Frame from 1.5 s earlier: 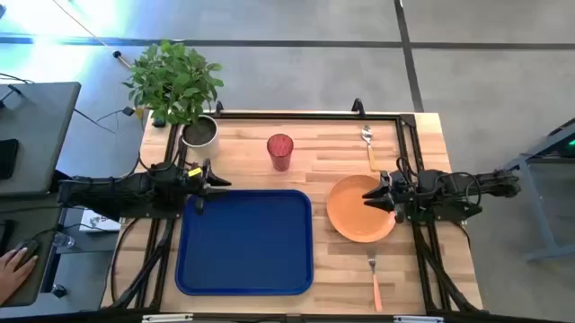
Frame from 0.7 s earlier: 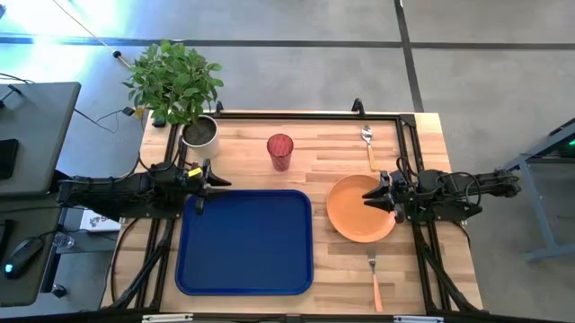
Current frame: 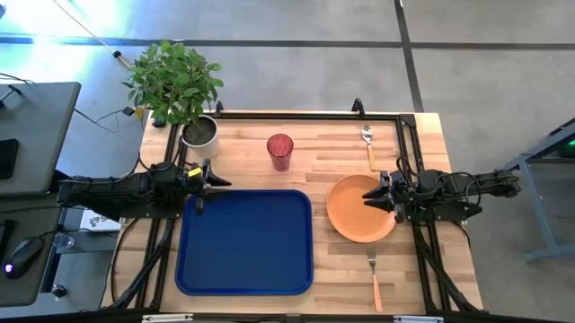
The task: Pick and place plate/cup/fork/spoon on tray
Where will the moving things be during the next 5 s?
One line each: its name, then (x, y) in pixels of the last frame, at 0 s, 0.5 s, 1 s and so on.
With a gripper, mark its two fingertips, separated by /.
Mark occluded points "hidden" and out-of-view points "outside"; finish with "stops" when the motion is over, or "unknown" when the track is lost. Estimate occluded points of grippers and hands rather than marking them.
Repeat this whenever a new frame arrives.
robot's right gripper: (364, 202)/(363, 197) (364, 202)/(363, 197) (364, 202)/(363, 197) (364, 203)/(363, 197) (364, 201)/(362, 196) (365, 189)/(364, 185) (375, 163)/(374, 159) (383, 154)/(382, 150) (375, 180)/(378, 179) (382, 204)/(388, 205) (387, 215)/(393, 216)

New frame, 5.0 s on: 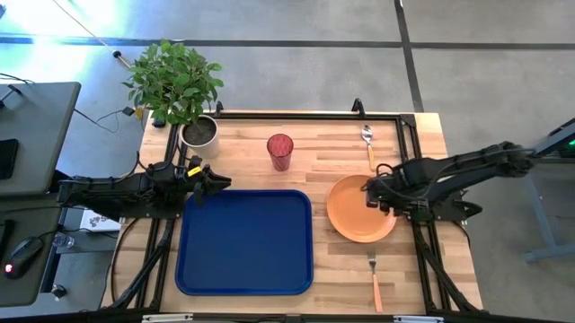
robot's right gripper: (387, 215)/(393, 216) (386, 224)/(395, 224) (391, 220)/(400, 222) (392, 218)/(401, 219) (388, 221)/(397, 222) (387, 227)/(395, 228) (389, 227)/(393, 227) (388, 225)/(389, 225) (387, 223)/(387, 223) (386, 220)/(386, 220) (389, 212)/(389, 212)

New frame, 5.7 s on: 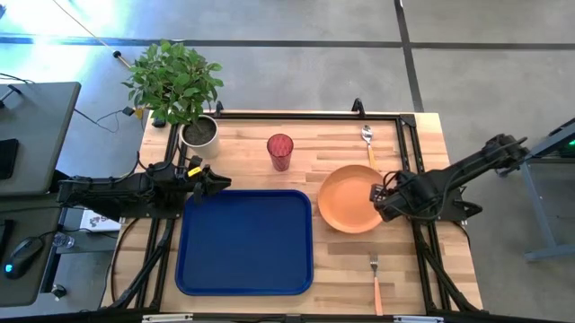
orange plate: (353, 198) (340, 199) (327, 199) (302, 211) (281, 223) (262, 230) (252, 237) (251, 240) (252, 241) (250, 239) (249, 236)
robot's right gripper: (389, 201)/(389, 201) (386, 197)/(386, 197) (363, 201)/(363, 201) (339, 209)/(339, 209) (317, 217)/(317, 217) (299, 220)/(299, 220) (286, 229)/(286, 229) stops

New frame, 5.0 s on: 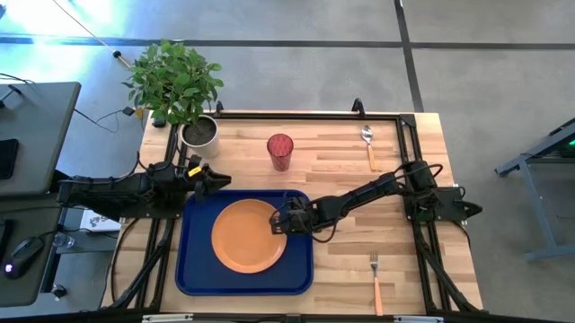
blue tray: (245, 242) (245, 242) (245, 242) (245, 242) (245, 242) (245, 242) (245, 242) (245, 242) (246, 242) (249, 242) (257, 241)
robot's left gripper: (231, 179)/(231, 182) (231, 179)/(231, 182) (231, 179)/(231, 182) (231, 179)/(231, 182) (231, 178)/(230, 181) (222, 177)/(219, 181) (223, 175)/(221, 179) stops
robot's right gripper: (284, 230)/(284, 230) (281, 232)/(284, 231) (281, 226)/(285, 226) (286, 216)/(291, 216) (301, 209)/(306, 209) (309, 216)/(314, 215) (313, 219)/(318, 219) (310, 222)/(319, 221) (309, 225)/(318, 223) (311, 226)/(317, 225) (318, 224)/(322, 224)

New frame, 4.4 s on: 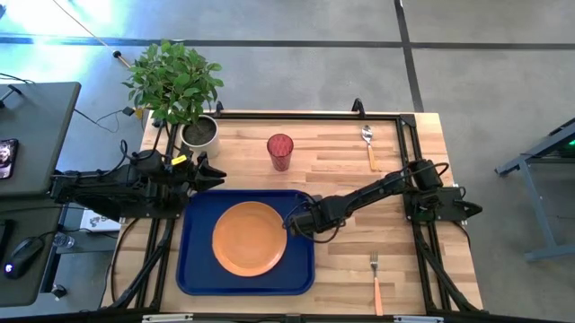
orange plate: (250, 239) (258, 237) (267, 235) (276, 234) (286, 233) (295, 231) (299, 227) stops
blue tray: (247, 242) (256, 241) (264, 240) (274, 238) (284, 236) (291, 236) (296, 231) stops
robot's right gripper: (309, 227)/(316, 226) (317, 225)/(321, 224) (325, 222)/(329, 222) (335, 219)/(339, 218) (344, 218)/(348, 217) (353, 221)/(357, 221) (356, 217)/(361, 217) (355, 213)/(360, 213) (354, 210)/(363, 209) (347, 199)/(356, 198) (344, 182)/(353, 181)

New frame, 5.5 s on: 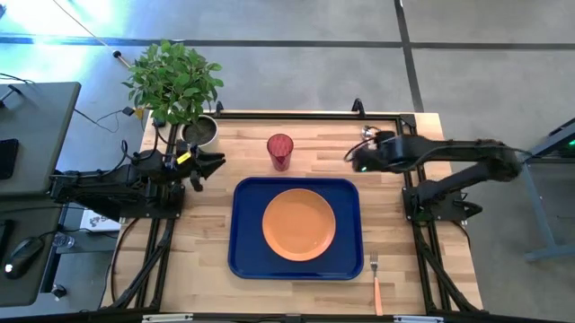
spoon with orange handle: (370, 148) (370, 148) (370, 148) (370, 148) (370, 148) (369, 148) (366, 145) (361, 138) (358, 148) (351, 190) (345, 218)
robot's left gripper: (225, 155)/(226, 159) (220, 144)/(222, 148) stops
robot's right gripper: (370, 159)/(379, 159) (377, 150)/(386, 150) (370, 146)/(381, 146) (367, 148)/(377, 148) (365, 150)/(375, 150) (366, 152)/(369, 151) (364, 145)/(364, 145) (359, 138)/(360, 137) (356, 151)/(358, 151) (350, 189)/(351, 189) (343, 218)/(344, 218)

